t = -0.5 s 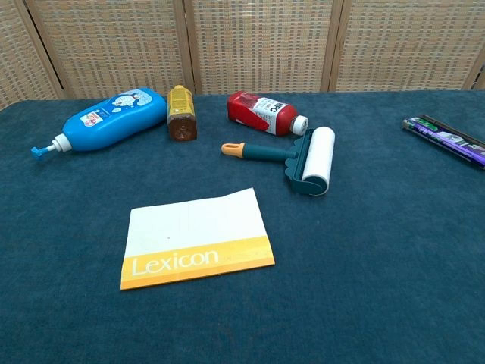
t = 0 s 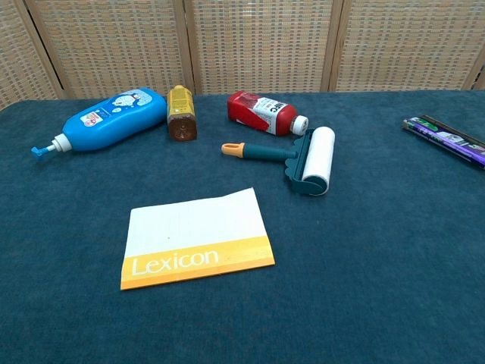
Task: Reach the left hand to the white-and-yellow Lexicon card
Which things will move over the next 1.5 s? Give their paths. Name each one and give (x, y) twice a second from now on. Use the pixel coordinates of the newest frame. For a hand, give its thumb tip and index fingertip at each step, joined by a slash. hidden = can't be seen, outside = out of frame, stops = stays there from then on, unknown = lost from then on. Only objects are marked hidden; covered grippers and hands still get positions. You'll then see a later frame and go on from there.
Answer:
five-fingered robot hand: outside (53, 200)/(128, 182) (113, 209)/(173, 197) (118, 220)/(175, 211)

